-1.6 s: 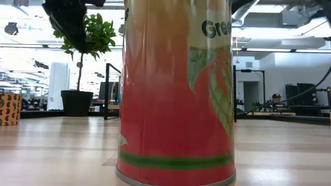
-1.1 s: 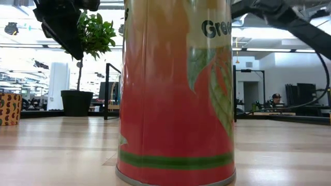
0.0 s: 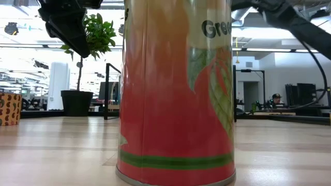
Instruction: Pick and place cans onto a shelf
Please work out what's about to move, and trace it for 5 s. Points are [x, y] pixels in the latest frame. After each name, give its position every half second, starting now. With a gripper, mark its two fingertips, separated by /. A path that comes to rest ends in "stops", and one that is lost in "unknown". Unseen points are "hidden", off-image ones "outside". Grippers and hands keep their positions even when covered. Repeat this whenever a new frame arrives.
red and orange green beans can: [176, 90] [176, 90] [176, 90] [176, 90] [176, 90] [173, 90] [158, 90] [150, 91] [152, 84] [121, 22] [146, 60]
robot's left gripper: [87, 57]/[88, 56] [87, 57]/[88, 56] [106, 46]/[103, 43] [90, 66]/[89, 63] outside outside outside outside outside outside outside
robot's right gripper: [167, 68]/[169, 69] [197, 1]/[195, 9] outside outside outside [191, 2]/[188, 21] [195, 38]/[191, 50] [195, 64]/[191, 72] [170, 59]/[170, 59] [134, 4]/[134, 4] [150, 46]/[150, 46]

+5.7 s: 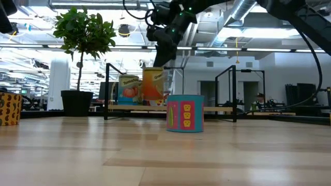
red and orange green beans can: [153, 84] [153, 85] [153, 86] [153, 87] [154, 88] [155, 89] stops
robot's left gripper: [8, 30]/[3, 23] [11, 33]/[6, 26] stops
robot's right gripper: [154, 69]/[154, 69] [154, 68]/[154, 68] [153, 66]/[153, 66] [154, 72]/[154, 72] [155, 73]/[155, 73] [155, 74]/[155, 74] [155, 73]/[156, 74] [155, 74]/[156, 74] [155, 73]/[156, 74] [154, 67]/[157, 69] [173, 84]/[174, 85]

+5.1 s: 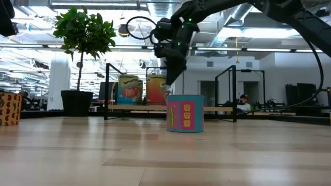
red and orange green beans can: [156, 90] [148, 90] [148, 90] [148, 90] [148, 90] [149, 90] [151, 90] [153, 90] [156, 90] stops
robot's right gripper: [169, 84]/[170, 85] [168, 81]/[169, 81] [150, 60]/[151, 62] [148, 66]/[150, 67] [149, 73]/[150, 74] [153, 77]/[154, 78] [157, 79]/[158, 80] [160, 80]/[161, 81] [160, 76]/[161, 77] [155, 72]/[157, 73] [177, 68]/[179, 68]

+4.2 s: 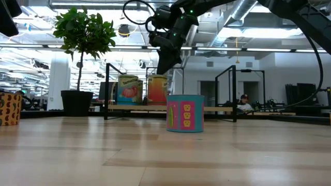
yellow spicy black beans can: [5, 109] [5, 109] [5, 109] [5, 109] [5, 109] [5, 109] [5, 109] [11, 109] [37, 110] [64, 110] [72, 110]
robot's left gripper: [13, 33]/[8, 27] [13, 33]/[8, 27] [16, 33]/[11, 26] [19, 32]/[14, 26] [19, 32]/[14, 26] [19, 32]/[14, 26] [19, 32]/[14, 26] outside outside [36, 89]/[36, 89] [9, 100]/[9, 100]
robot's right gripper: [158, 75]/[160, 76] [160, 63]/[162, 63] [177, 72]/[178, 72] [173, 79]/[173, 79] [170, 78]/[170, 78] [167, 77]/[167, 77] [180, 65]/[180, 66] outside outside outside outside

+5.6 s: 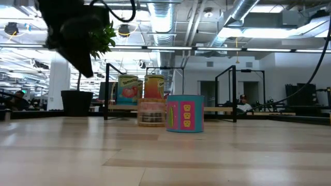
yellow spicy black beans can: [152, 113] [155, 113] [155, 113] [155, 113] [156, 113] [163, 100] [189, 72] [187, 86] [180, 97] [184, 98] [183, 98]
robot's left gripper: [91, 79]/[91, 79] [55, 68]/[55, 68] [11, 63]/[11, 63] [30, 62]/[30, 62] [32, 61]/[32, 61] [33, 61]/[33, 61] [41, 60]/[41, 60] [48, 59]/[48, 59] [48, 59]/[48, 59] [47, 59]/[47, 59] [45, 59]/[45, 59]
robot's right gripper: outside [208, 15]/[208, 15] [170, 48]/[170, 50] [158, 66]/[159, 71] [161, 109]/[162, 110] [166, 105]/[166, 105] [186, 53]/[186, 53] [183, 78]/[183, 79] [174, 89]/[174, 89] [177, 90]/[179, 90] [175, 89]/[178, 89]

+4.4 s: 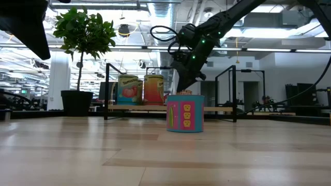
teal and pink can: [185, 113] [185, 113] [185, 113] [186, 113] [187, 113] [188, 113] [187, 109] [186, 83] [188, 89] [187, 90] [185, 90]
robot's left gripper: [47, 59]/[47, 59] [47, 59]/[47, 59] [44, 60]/[44, 60] [46, 59]/[46, 59] [47, 59]/[47, 59] [48, 58]/[48, 58] [49, 58]/[49, 58] [51, 57]/[51, 57] [54, 56]/[54, 56] stops
robot's right gripper: [177, 90]/[178, 90] [175, 89]/[178, 89] [182, 65]/[186, 68] [221, 43]/[218, 47] [205, 95]/[202, 95] [198, 109]/[196, 108] [191, 102]/[191, 102] [183, 63]/[183, 63] [182, 83]/[182, 83] [182, 83]/[184, 83] [180, 82]/[181, 82]

